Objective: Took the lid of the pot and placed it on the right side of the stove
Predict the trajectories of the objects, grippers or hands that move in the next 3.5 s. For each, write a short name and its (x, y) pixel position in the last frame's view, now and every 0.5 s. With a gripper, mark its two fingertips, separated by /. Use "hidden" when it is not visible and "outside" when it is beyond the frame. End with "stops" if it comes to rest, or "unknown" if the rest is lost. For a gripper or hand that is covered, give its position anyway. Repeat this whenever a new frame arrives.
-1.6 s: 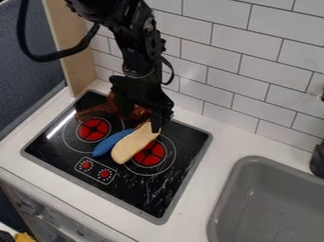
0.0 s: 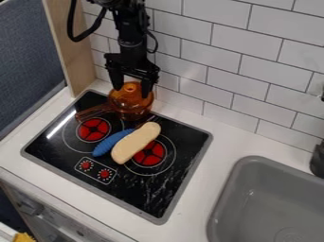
amber transparent pot lid: (131, 96) (131, 97) (130, 95) (128, 100) (134, 129) (148, 181) (144, 194) (144, 194)
black robot gripper: (117, 89)/(145, 98) (121, 91)/(138, 95) (121, 88)/(136, 91) (119, 90)/(135, 95) (124, 118)/(140, 124) (137, 169)/(152, 178) (132, 181)/(150, 195) (129, 174)/(155, 194)

